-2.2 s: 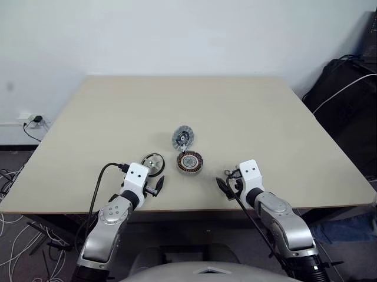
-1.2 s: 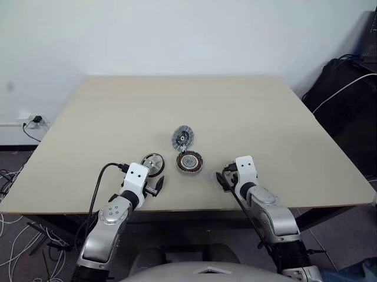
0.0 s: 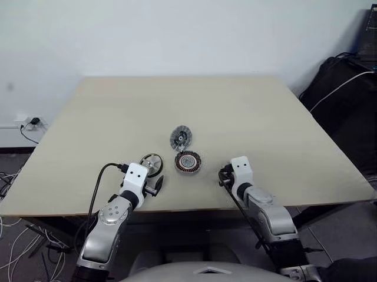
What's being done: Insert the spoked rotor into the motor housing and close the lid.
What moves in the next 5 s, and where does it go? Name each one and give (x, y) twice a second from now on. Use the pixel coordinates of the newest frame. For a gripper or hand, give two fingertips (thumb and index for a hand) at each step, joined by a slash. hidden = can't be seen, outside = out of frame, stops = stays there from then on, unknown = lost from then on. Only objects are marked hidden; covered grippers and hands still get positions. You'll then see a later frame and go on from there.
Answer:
right gripper: (220, 171)/(223, 170) (200, 162)/(202, 161) (186, 158)/(188, 157) (183, 159)/(185, 158) (183, 157)/(186, 156) (184, 155)/(186, 154) (184, 158)/(186, 157) (182, 159)/(184, 158) (181, 160)/(183, 158) stops

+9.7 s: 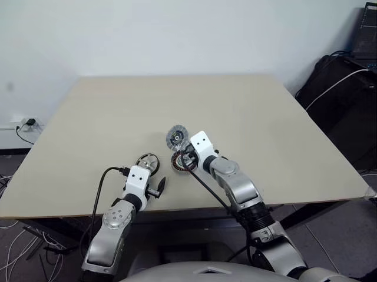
spoked metal rotor: (148, 165) (149, 165) (149, 165) (151, 165) (152, 164) (155, 162) (168, 156) (179, 152) (188, 151) (188, 157) (188, 159)
left gripper: (165, 177)/(133, 173) (161, 172)/(136, 170) (156, 167)/(139, 167) (154, 163)/(144, 167) (148, 164)/(146, 168) (146, 163)/(148, 168) (159, 157)/(160, 162) (170, 153)/(171, 157) (179, 150)/(180, 155) (179, 156)/(180, 160) (184, 151)/(186, 156)
right gripper: (185, 153)/(187, 152) (186, 155)/(188, 154) (186, 158)/(188, 156) (187, 159)/(188, 157) (187, 159)/(188, 157) (188, 158)/(189, 157) (192, 157)/(194, 155) (198, 162)/(199, 160) (203, 167)/(204, 165) stops

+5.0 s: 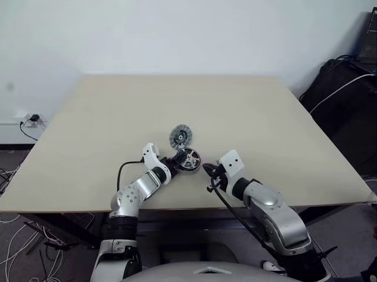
spoked metal rotor: (188, 159) (188, 160) (186, 161) (186, 161) (186, 161) (186, 161) (186, 161) (186, 161) (184, 160) (191, 160) (195, 164)
motor housing with copper coils: (188, 162) (188, 163) (186, 163) (186, 163) (186, 163) (186, 163) (186, 163) (186, 163) (184, 162) (191, 162) (195, 165)
round gray motor lid: (180, 137) (182, 137) (180, 137) (180, 137) (180, 137) (180, 137) (180, 137) (180, 137) (175, 139) (192, 137) (206, 143)
left gripper: (184, 151)/(186, 156) (183, 154)/(183, 158) (180, 161)/(179, 163) (178, 167)/(177, 168) (178, 172)/(176, 172) (178, 172)/(176, 172) (173, 174)/(171, 174) (174, 176)/(172, 176) stops
right gripper: (203, 166)/(204, 164) (201, 164)/(203, 163) (196, 161)/(198, 159) (188, 160)/(190, 158) (182, 160)/(184, 159) (185, 164)/(187, 162) (187, 165)/(188, 161) (187, 167)/(188, 159) (186, 173)/(186, 150) (187, 172)/(196, 150) (187, 171)/(201, 155)

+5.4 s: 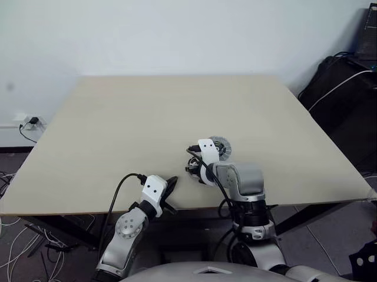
round gray motor lid: (218, 149) (213, 150) (214, 151) (216, 151) (217, 151) (219, 153) (222, 156) (225, 159) stops
right gripper: (188, 170)/(206, 159) (168, 167)/(175, 162) (162, 166)/(163, 162) (178, 170)/(178, 163) (195, 174)/(194, 164) (200, 178)/(199, 160) (198, 178)/(201, 159) (193, 175)/(199, 159) (177, 156)/(179, 152) (192, 132)/(194, 130) (227, 141)/(246, 140)

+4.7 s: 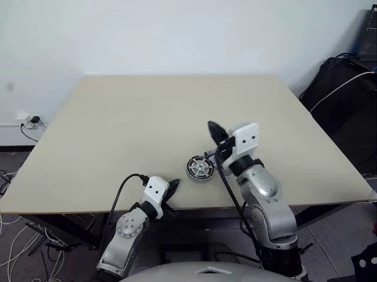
round gray motor lid: (225, 160) (225, 160) (223, 160) (216, 158) (202, 162) (198, 166) (201, 166) (210, 163) (219, 160) (220, 159) (222, 160)
right gripper: (208, 122)/(210, 121) (239, 154)/(269, 153) (225, 164)/(254, 157) (216, 162)/(234, 155) (201, 161)/(214, 154) (190, 162)/(201, 157) (190, 158)/(192, 156) (189, 164)/(191, 161) (189, 169)/(191, 167) (190, 170)/(191, 168) (195, 150)/(197, 148)
human hand: outside outside outside outside outside (345, 220)/(340, 211) (295, 181)/(277, 172) (259, 170)/(247, 163) (224, 159)/(217, 154) (231, 162)/(216, 149) (335, 226)/(326, 213)

